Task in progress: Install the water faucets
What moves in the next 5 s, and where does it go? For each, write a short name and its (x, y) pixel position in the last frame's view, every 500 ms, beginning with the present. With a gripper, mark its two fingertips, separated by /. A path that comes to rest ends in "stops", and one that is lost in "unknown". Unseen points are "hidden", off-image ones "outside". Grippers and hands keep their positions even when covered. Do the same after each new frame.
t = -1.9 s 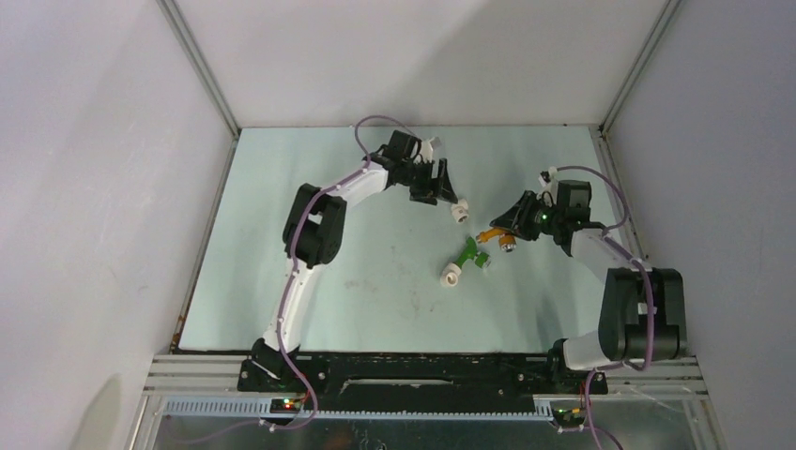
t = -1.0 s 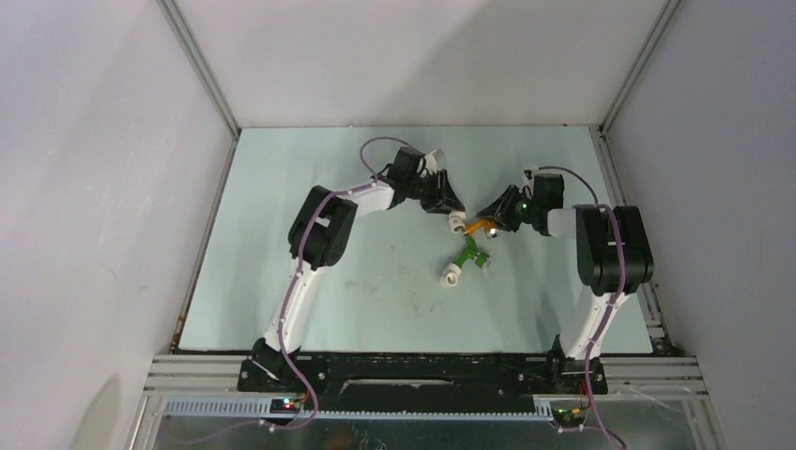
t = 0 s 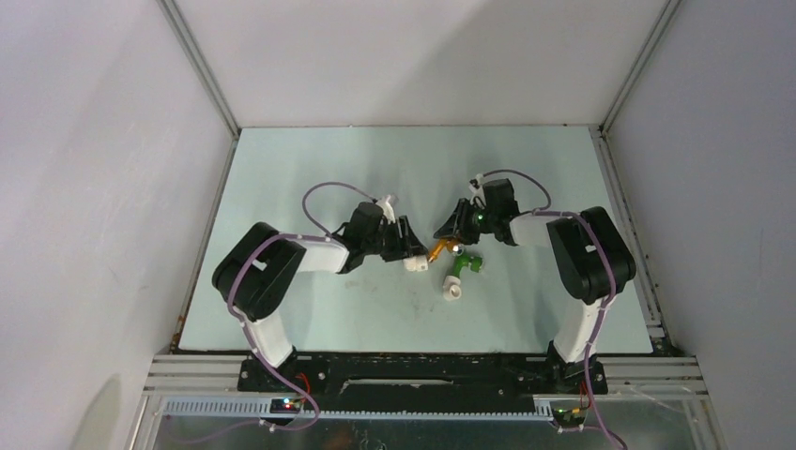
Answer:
white pipe elbow: (415, 264) (419, 283) (422, 286) (422, 286) (424, 288) (430, 292) hidden hidden hidden hidden (402, 263)
orange faucet: (444, 246) (446, 246) (450, 247) (445, 260) (444, 262) (449, 263) (461, 259) (472, 254) (480, 252) stops
robot's left gripper: (414, 254)/(427, 251) (414, 257)/(430, 254) (393, 284)/(412, 277) (411, 293)/(419, 281) (418, 289)/(424, 278) (430, 287)/(439, 283) (437, 281)/(440, 281) (405, 274)/(412, 277) (381, 281)/(402, 291) (387, 277)/(408, 284) (373, 267)/(399, 270)
robot's right gripper: (436, 235)/(441, 237) (435, 237)/(439, 239) (442, 234)/(446, 236) (433, 249)/(437, 251) (431, 252)/(436, 254) (435, 253)/(439, 255) (441, 250)/(446, 252) (463, 237)/(467, 238) (471, 237)/(476, 238) stops

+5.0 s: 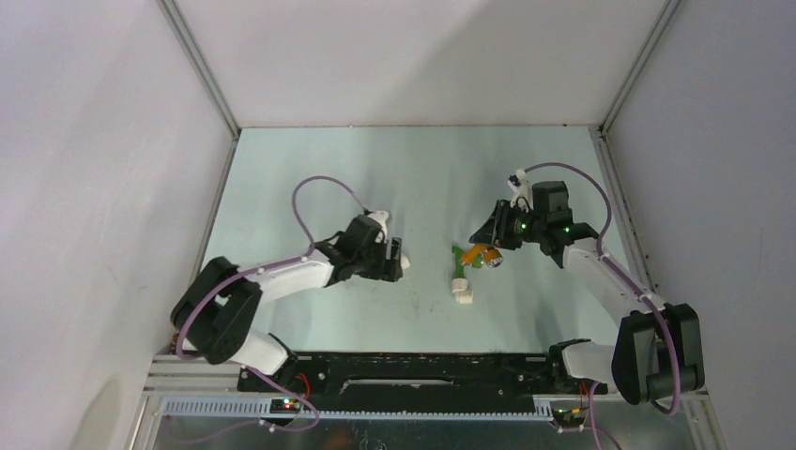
white pipe elbow: (402, 262) (399, 273) (400, 273) (402, 274) (404, 281) (410, 292) hidden hidden (389, 292) (389, 292) (394, 287)
orange faucet: (483, 254) (479, 254) (449, 252) (435, 254) (433, 256) (448, 245) (482, 248) (485, 251) (484, 252) (483, 252) (476, 255)
robot's left gripper: (376, 269)/(401, 273) (385, 267)/(409, 267) (386, 275)/(403, 271) (397, 271)/(406, 267) (401, 276)/(409, 275) (408, 285)/(415, 288) (397, 284)/(405, 288) (389, 273)/(417, 288) (360, 282)/(388, 281) (377, 286)/(398, 283) (382, 290)/(394, 286)
robot's right gripper: (473, 238)/(477, 240) (469, 240)/(474, 241) (440, 246)/(444, 247) (417, 241)/(421, 243) (419, 247)/(422, 249) (437, 233)/(441, 233) (472, 231)/(478, 232) (476, 235)/(481, 235) (475, 236)/(480, 236) (472, 238)/(478, 238) (463, 242)/(468, 242)

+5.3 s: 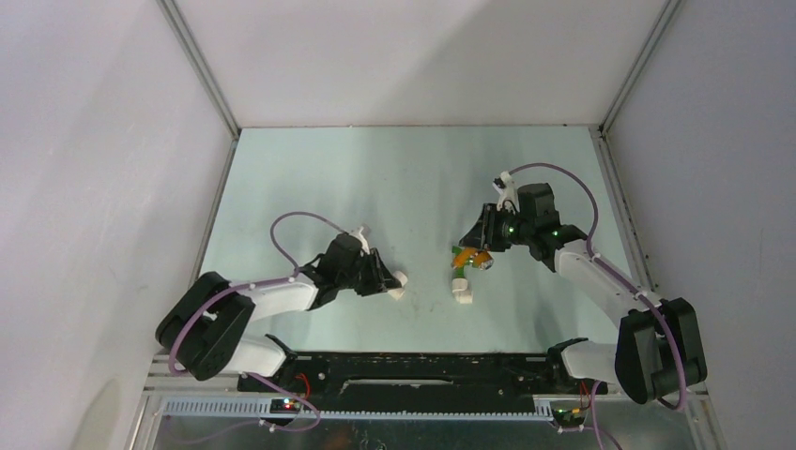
white pipe elbow: (397, 285) (398, 281) (401, 276) (402, 271) (404, 269) (405, 267) (407, 267) (409, 266) (405, 262) (396, 266) (406, 241)
orange faucet: (473, 256) (463, 258) (450, 260) (441, 258) (441, 255) (444, 255) (446, 254) (447, 253) (444, 255) stops
robot's left gripper: (391, 286)/(398, 284) (385, 274)/(392, 276) (392, 268)/(397, 276) (397, 264)/(400, 272) (397, 263)/(401, 270) (397, 260)/(400, 267) (399, 257)/(401, 264) (402, 259)/(403, 265) (395, 252)/(397, 256) (389, 243)/(389, 243) (402, 253)/(415, 269)
robot's right gripper: (462, 242)/(467, 242) (459, 240)/(463, 239) (437, 244)/(439, 240) (426, 238)/(428, 234) (426, 237)/(429, 232) (429, 241)/(432, 235) (433, 237)/(436, 231) (436, 234)/(439, 230) (434, 236)/(437, 232) (424, 251)/(427, 249) (431, 241)/(434, 239)

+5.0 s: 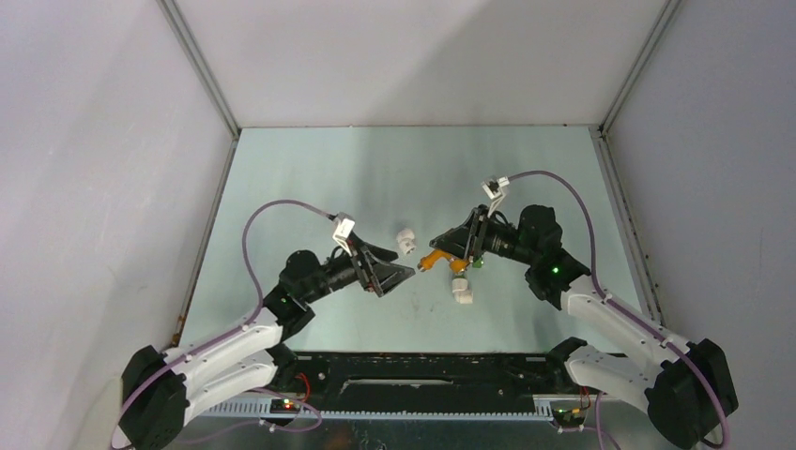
white pipe elbow: (405, 241) (411, 237) (414, 234) (414, 234) (414, 234) (415, 239) (415, 248) (416, 258) (415, 269) stops
orange faucet: (444, 259) (448, 262) (446, 268) (439, 274) (447, 269) (456, 264) (461, 261) (467, 259) (464, 261) (459, 270) (450, 282)
robot's left gripper: (398, 254)/(413, 268) (435, 258)/(437, 261) (428, 267)/(430, 271) (424, 271)/(425, 276) (417, 253)/(428, 279) (391, 222)/(418, 224) (404, 234)/(426, 230) (420, 247)/(424, 245) (400, 274)/(428, 260) (419, 278)/(446, 267) (386, 260)/(408, 255)
robot's right gripper: (431, 241)/(434, 239) (430, 241)/(433, 239) (444, 248)/(450, 241) (432, 280)/(435, 273) (433, 278)/(435, 275) (468, 259)/(472, 258) (471, 259)/(475, 259) (467, 258)/(472, 257) (458, 265)/(463, 264) (462, 263)/(466, 263) (449, 277)/(454, 277)

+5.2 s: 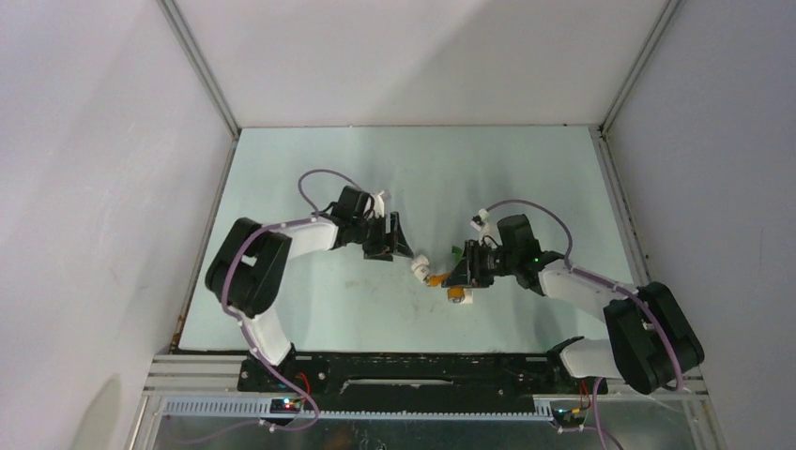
white pipe elbow: (422, 267) (423, 269) (427, 263) (430, 260) (434, 259) (442, 257) (442, 255) (442, 254) (446, 255) (446, 254) (404, 229)
orange faucet: (448, 286) (445, 287) (445, 284) (445, 282) (449, 280) (451, 279) (453, 279) (456, 278) (457, 277) (457, 275) (451, 252)
green faucet with white elbow: (464, 273) (465, 273) (467, 271) (469, 269) (471, 268) (472, 267) stops
robot's left gripper: (394, 258)/(412, 255) (415, 266)/(427, 264) (423, 274)/(435, 272) (407, 243)/(428, 243) (431, 252)/(446, 253) (433, 272)/(444, 271) (427, 246)/(445, 245) (435, 239)/(451, 238) (444, 253)/(453, 253) (448, 256)/(452, 256) (416, 236)/(421, 235)
robot's right gripper: (444, 283)/(449, 283) (441, 285)/(446, 286) (437, 280)/(442, 281) (443, 280)/(448, 281) (446, 279)/(451, 280) (448, 278)/(453, 279) (451, 279)/(457, 280) (453, 278)/(459, 279) (454, 276)/(459, 276) (455, 277)/(461, 277) (452, 269)/(457, 267)

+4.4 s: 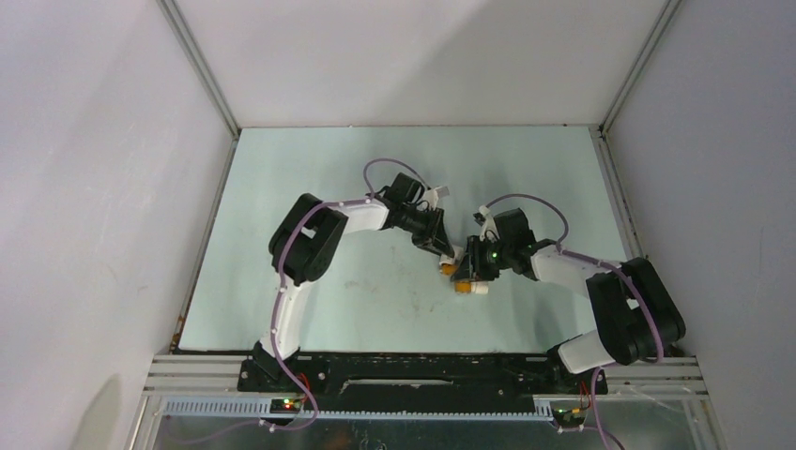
white pipe elbow: (450, 256) (409, 232) (367, 207) (345, 205) (324, 205) (324, 205) (327, 205) (330, 205) (333, 204) (336, 205) (340, 208)
orange faucet: (458, 277) (452, 254) (446, 231) (411, 226) (374, 223) (366, 223) (365, 223) (365, 223) (368, 223) (370, 225) (371, 229)
robot's left gripper: (449, 256)/(452, 255) (418, 241)/(424, 240) (367, 210)/(372, 209) (329, 208)/(329, 203) (323, 208)/(320, 203) (323, 209)/(319, 203) (327, 209)/(324, 203) (333, 210)/(330, 204) (336, 209)/(334, 203) stops
robot's right gripper: (455, 277)/(461, 277) (454, 268)/(460, 267) (443, 235)/(447, 229) (399, 234)/(403, 225) (367, 227)/(372, 217) (359, 229)/(364, 219) (361, 227)/(366, 217) (365, 227)/(371, 219) (367, 227)/(373, 222) (364, 228)/(369, 226) (361, 240)/(368, 233)

